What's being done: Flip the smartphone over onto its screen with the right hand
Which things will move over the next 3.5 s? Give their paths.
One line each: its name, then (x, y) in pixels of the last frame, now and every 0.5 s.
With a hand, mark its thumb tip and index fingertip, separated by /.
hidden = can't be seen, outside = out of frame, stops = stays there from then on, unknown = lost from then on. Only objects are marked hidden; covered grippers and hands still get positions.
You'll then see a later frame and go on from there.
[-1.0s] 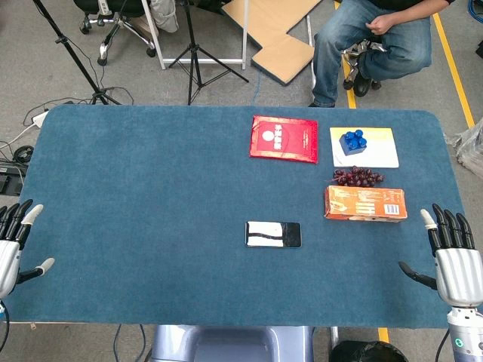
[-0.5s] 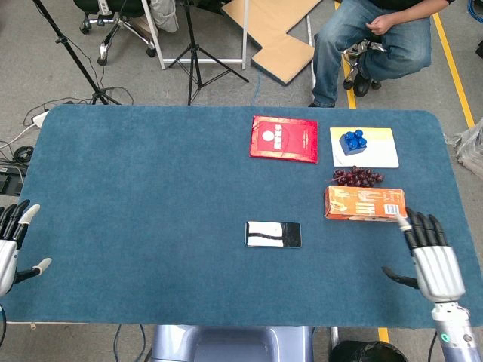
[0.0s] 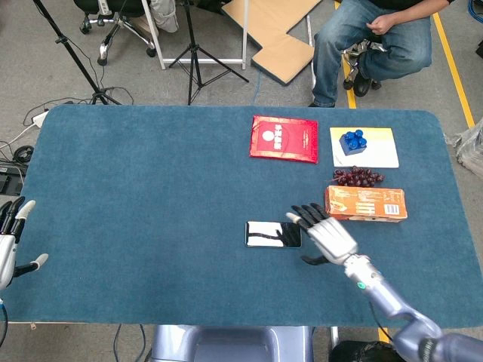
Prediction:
light blue smartphone: (273, 235) (273, 235) (273, 235) (273, 234) (271, 231) (279, 243) stops
right robot hand: (302, 257)/(288, 214) (274, 253)/(256, 214) (270, 251)/(254, 214) (269, 249)/(255, 216) (269, 246)/(254, 220) (263, 250)/(250, 237) (271, 220)/(263, 213) (269, 207)/(261, 178)

